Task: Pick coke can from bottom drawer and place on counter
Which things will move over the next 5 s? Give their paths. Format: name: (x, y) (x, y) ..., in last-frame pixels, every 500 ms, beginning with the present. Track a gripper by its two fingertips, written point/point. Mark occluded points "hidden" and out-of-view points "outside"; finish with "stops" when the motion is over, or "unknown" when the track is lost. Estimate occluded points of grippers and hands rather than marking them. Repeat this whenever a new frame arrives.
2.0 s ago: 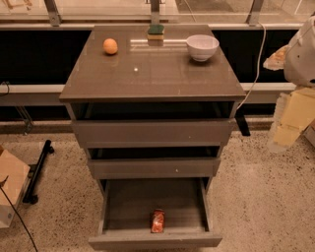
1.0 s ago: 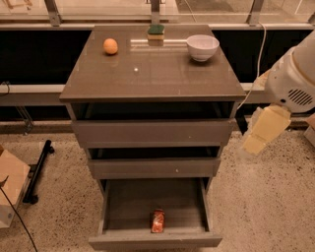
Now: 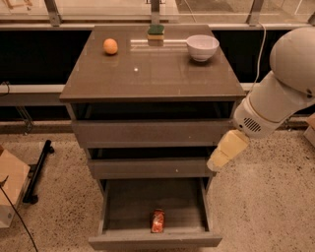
robot gripper: (211, 167)/(233, 116) (201, 170)/(226, 124) (188, 173)/(218, 137) (178, 178)/(211, 150) (170, 184)/(206, 163) (169, 185)/(206, 167) (165, 186)/(206, 174) (165, 187)/(208, 183) (163, 189)/(208, 190) (160, 190)/(203, 192) (154, 191)/(196, 195)

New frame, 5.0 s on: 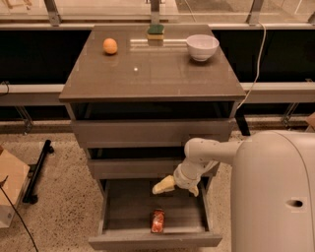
robot gripper: (154, 191)/(196, 195) (152, 192)/(193, 197) (150, 193)/(190, 200) (148, 194)/(186, 203) (145, 197)/(183, 206) (144, 198)/(181, 208) (142, 200)/(179, 210) (141, 202)/(177, 213) (140, 204)/(175, 216) (140, 206)/(174, 220) (143, 210)/(169, 221)

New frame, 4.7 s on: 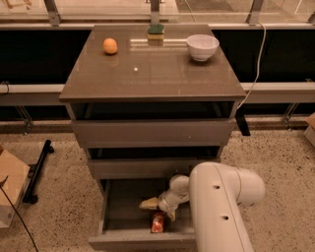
red coke can: (158, 220) (157, 221) (156, 221) (154, 221) (157, 220) (162, 217) (170, 211) (179, 205) (186, 200) (190, 196) (190, 192)
robot gripper: (140, 206)/(173, 220) (144, 212)/(167, 221) (146, 215)/(164, 222) (147, 216)/(162, 222) (150, 212)/(165, 219) (156, 206)/(170, 213) (163, 201)/(176, 206) (171, 197)/(182, 196) (177, 195)/(188, 188) (179, 193)/(192, 182) (178, 191)/(193, 177)

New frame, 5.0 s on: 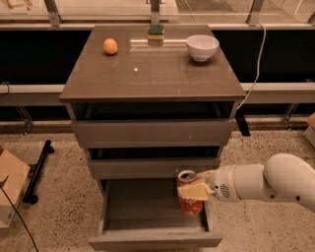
red coke can: (190, 192) (189, 181) (187, 170) (185, 162) (183, 160) (181, 145) (183, 127) (185, 100) (185, 80) (183, 68) (181, 69)
robot gripper: (178, 191)/(193, 177) (177, 181)/(193, 164) (174, 172)/(191, 151) (172, 165)/(190, 143) (171, 162)/(189, 142) (169, 148)/(188, 127) (171, 130)/(190, 110) (174, 103)/(193, 81) (174, 82)/(193, 62) (173, 67)/(191, 51) (171, 67)/(189, 53)

